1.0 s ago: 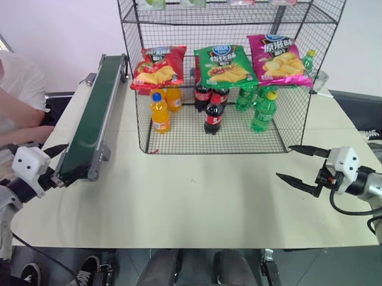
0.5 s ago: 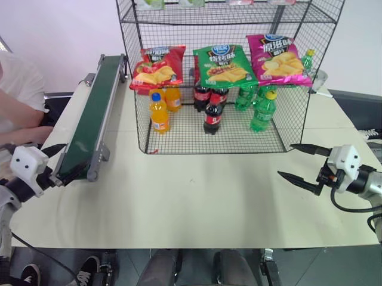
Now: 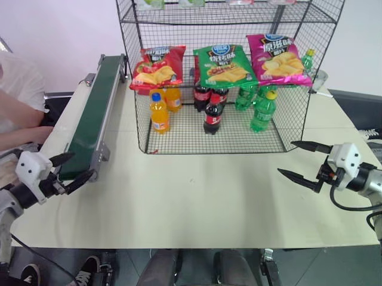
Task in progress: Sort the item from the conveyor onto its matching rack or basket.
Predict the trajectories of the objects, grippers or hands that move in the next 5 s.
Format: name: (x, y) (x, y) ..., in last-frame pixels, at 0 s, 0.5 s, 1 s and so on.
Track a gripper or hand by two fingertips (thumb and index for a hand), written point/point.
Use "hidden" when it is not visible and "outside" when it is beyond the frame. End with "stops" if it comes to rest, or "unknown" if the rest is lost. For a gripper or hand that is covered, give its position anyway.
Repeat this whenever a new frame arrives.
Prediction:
red chip bag: (158, 67) (158, 65) (159, 63) (137, 52) (62, 36) (106, 54) (104, 67) (98, 82) (92, 98) (86, 117) (76, 139)
left gripper: (75, 153)/(95, 170) (74, 150)/(94, 168) (73, 148)/(93, 166) (73, 146)/(93, 165) (72, 148)/(92, 166) (69, 149)/(89, 169) (61, 155)/(84, 173) (34, 159)/(61, 178) (36, 158)/(60, 179) (41, 159)/(62, 180) (46, 159)/(64, 180)
right gripper: (291, 142)/(277, 169) (290, 141)/(276, 167) (290, 140)/(276, 166) (289, 137)/(275, 164) (286, 136)/(273, 162) (280, 135)/(268, 161) (276, 135)/(263, 161) (270, 135)/(258, 161) (231, 158)/(228, 191) (218, 161)/(215, 192) (217, 160)/(213, 189)
hand on the right: (53, 127)/(51, 134) (89, 102)/(93, 115) (126, 78)/(135, 96) (121, 56)/(129, 67) (37, 34)/(46, 47) (100, 62)/(101, 67) (87, 79)/(89, 87) (46, 114)/(50, 122) (52, 123)/(51, 130) (53, 125)/(51, 133) (52, 126)/(51, 133)
hand on the left: outside outside outside (8, 61)/(10, 49) outside (1, 57)/(2, 44) (1, 57)/(1, 45) outside outside outside outside

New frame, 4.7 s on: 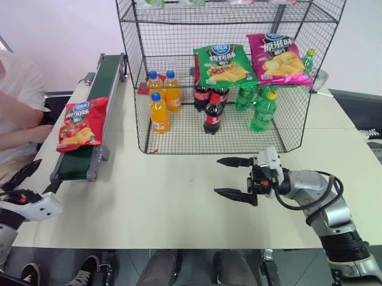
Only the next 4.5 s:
red chip bag: (82, 125) (72, 148) (65, 163) (75, 159) (119, 115) (148, 83) (151, 67) (154, 52) (155, 61) (159, 61)
left gripper: (42, 159)/(62, 179) (48, 160)/(65, 180) (55, 164)/(65, 178) (71, 163)/(72, 168) (112, 121)/(113, 126) (139, 89)/(140, 93) (143, 69)/(144, 74) (147, 49)/(149, 54) (142, 45)/(148, 65) (138, 57)/(146, 82)
right gripper: (217, 161)/(214, 189) (217, 160)/(213, 188) (218, 159)/(213, 186) (226, 152)/(219, 178) (257, 130)/(240, 152) (271, 116)/(248, 137) (261, 116)/(238, 137) (250, 116)/(227, 137) stops

